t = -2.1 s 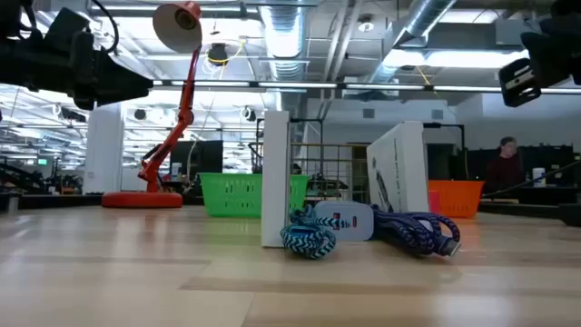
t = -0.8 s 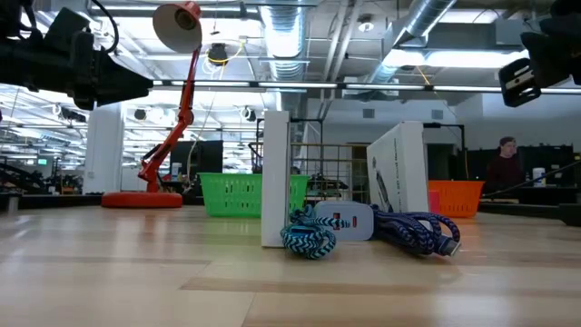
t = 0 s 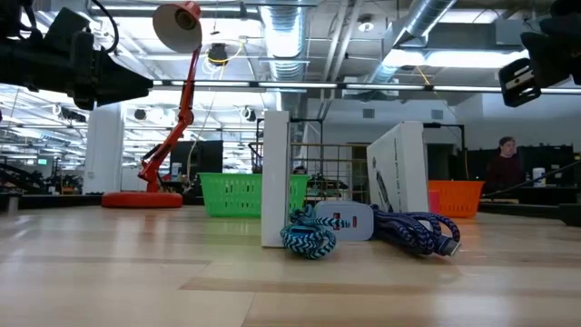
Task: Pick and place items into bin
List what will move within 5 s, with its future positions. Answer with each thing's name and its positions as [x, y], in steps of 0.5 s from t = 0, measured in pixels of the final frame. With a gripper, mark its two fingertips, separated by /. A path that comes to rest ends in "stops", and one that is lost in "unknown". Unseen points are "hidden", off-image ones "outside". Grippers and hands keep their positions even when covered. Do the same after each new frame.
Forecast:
robot's right gripper: [542, 28]/[527, 37] [541, 28]/[527, 37] [541, 28]/[527, 37] [539, 30]/[525, 38] [533, 10]/[519, 19] outside outside outside outside outside/[402, 8] [394, 36]/[408, 59]

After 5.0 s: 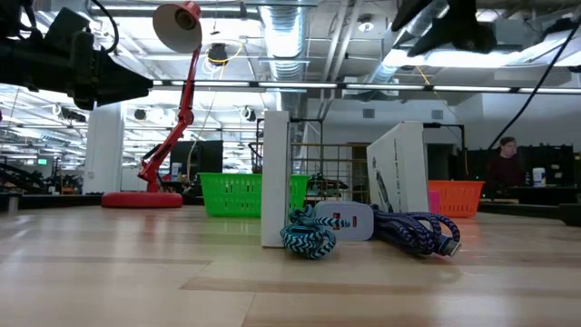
robot's right gripper: [394, 36]/[408, 59] [396, 61]/[416, 84] [397, 70]/[418, 94] [385, 51]/[404, 72] [363, 54]/[382, 71] [363, 82]/[384, 95] [366, 85]/[387, 97] [359, 81]/[378, 94] [301, 50]/[321, 71] [299, 70]/[316, 87] [315, 81]/[336, 94]

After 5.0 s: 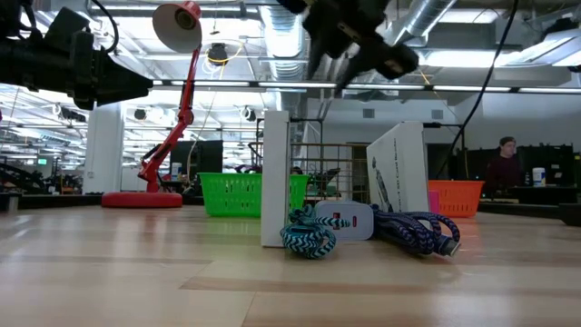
robot's right gripper: [315, 81]/[336, 94] [351, 80]/[376, 91] [354, 76]/[381, 88] [364, 81]/[391, 91] [361, 94]/[388, 104] [362, 125]/[390, 133] [358, 127]/[386, 134] [362, 128]/[390, 135] stops

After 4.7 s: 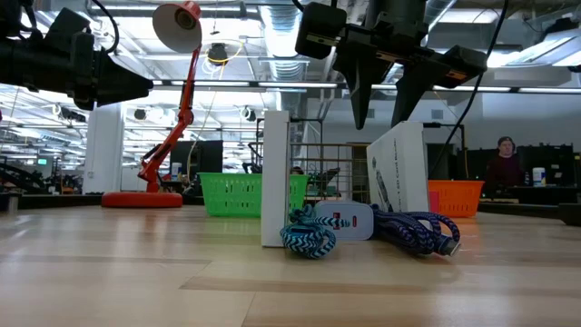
robot's right gripper: [364, 128]/[392, 135] [364, 129]/[393, 135] [365, 129]/[395, 135] [363, 153]/[394, 158] [365, 154]/[396, 158] [367, 154]/[398, 159] [367, 155]/[398, 159] [368, 155]/[399, 159] [368, 155]/[398, 159] [376, 156]/[391, 158] [377, 156]/[390, 158]

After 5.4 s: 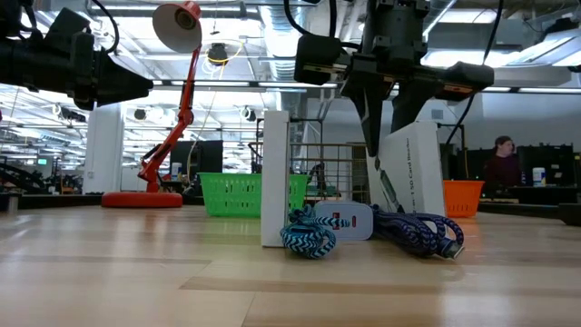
white card reader box: [408, 179] [408, 179] [406, 179] [406, 179] [406, 179] [407, 178] [408, 177] [408, 171] [406, 147] [392, 118] [361, 87]
robot's right gripper: [377, 156]/[390, 158] [377, 156]/[390, 157] [376, 156]/[388, 157] [375, 156]/[388, 157] [375, 156]/[388, 157] [375, 156]/[386, 157] [377, 156]/[387, 157] [378, 150]/[388, 152] [379, 134]/[388, 135] [371, 105]/[381, 106] [345, 73]/[353, 75]

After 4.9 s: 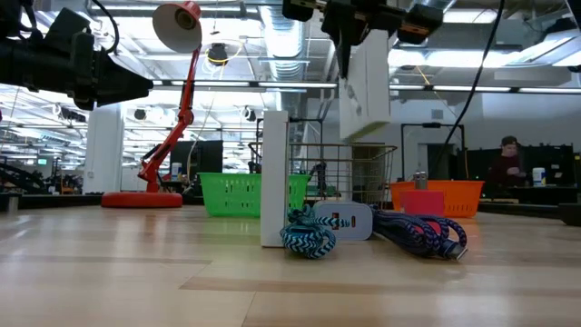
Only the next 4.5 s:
white card reader box: [365, 88] [344, 84] [342, 104] [340, 111] [336, 110] [332, 112] [335, 125] [331, 150] [327, 174] [323, 193]
robot's right gripper: [347, 77]/[356, 79] [335, 73]/[341, 75] [335, 91]/[340, 93] [337, 98]/[342, 100] [331, 95]/[335, 97] [331, 96]/[336, 99] [332, 97]/[341, 101] [338, 99]/[351, 103] [347, 90]/[360, 93] [353, 48]/[366, 52]

